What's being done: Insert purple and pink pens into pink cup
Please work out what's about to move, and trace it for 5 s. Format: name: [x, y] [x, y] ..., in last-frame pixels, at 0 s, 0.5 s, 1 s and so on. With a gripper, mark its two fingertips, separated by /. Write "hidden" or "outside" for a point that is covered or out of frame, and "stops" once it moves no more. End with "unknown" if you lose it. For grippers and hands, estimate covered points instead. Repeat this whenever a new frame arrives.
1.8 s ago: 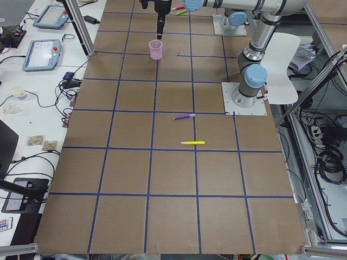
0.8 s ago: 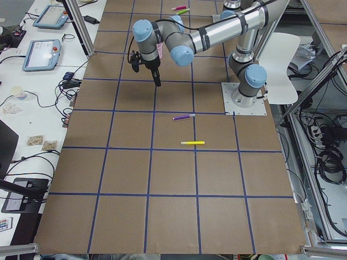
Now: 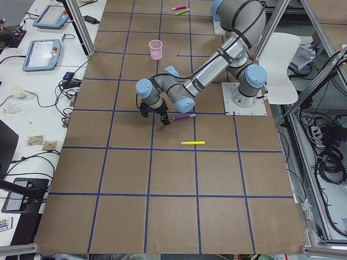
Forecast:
purple pen: [184, 117] [184, 117] [184, 117] [184, 117] [184, 117] [184, 117] [183, 116] [179, 111] [175, 106] [174, 99] [172, 91]
pink pen: [179, 8] [179, 8] [179, 8] [179, 8] [179, 8] [179, 8] [179, 8] hidden hidden hidden [152, 10]
robot's left gripper: [170, 124]/[167, 111] [175, 123]/[173, 111] [176, 122]/[175, 113] [176, 123]/[175, 114] [177, 122]/[176, 115] [178, 120]/[177, 116] [177, 119]/[176, 116] [171, 114]/[170, 112] [168, 109]/[167, 107] [166, 101]/[166, 98] [164, 93]/[164, 90]
robot's right gripper: outside outside [184, 2]/outside [185, 7]/[180, 3] [185, 8]/[181, 5] [185, 9]/[182, 6] [184, 7]/[182, 6] outside outside outside [157, 7]/[154, 5]

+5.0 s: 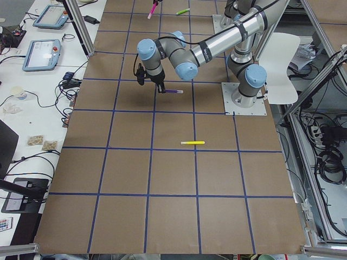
purple pen: [172, 92] [171, 88] [169, 84] [165, 75] [158, 62] [151, 49] [153, 46] [154, 44] [155, 44] [155, 47] [155, 48]
pink pen: [152, 10] hidden hidden hidden hidden [156, 47] stops
robot's left gripper: [164, 93]/[164, 90] [163, 87]/[162, 85] [161, 84]/[161, 81] [159, 81]/[158, 78] [152, 73]/[152, 70] [143, 48]/[143, 46] [142, 35]/[142, 32] [146, 39]/[146, 36] [147, 41]/[146, 38] [147, 44]/[146, 42] [147, 45]/[147, 42]
robot's right gripper: [157, 6]/[155, 5] [156, 23]/[153, 22] [160, 29]/[158, 28] [160, 29]/[152, 25] [154, 10]/[144, 3] outside outside outside outside stops

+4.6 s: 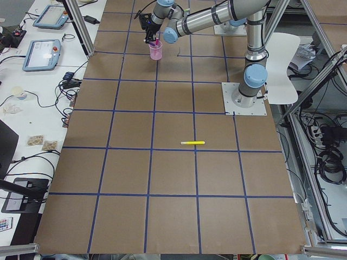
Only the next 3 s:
robot's left gripper: [147, 44]/[146, 42] [147, 45]/[147, 42] [145, 45]/[143, 35] [142, 45]/[140, 33] [155, 45]/[155, 34] [163, 43]/[164, 32] [162, 40]/[163, 28]

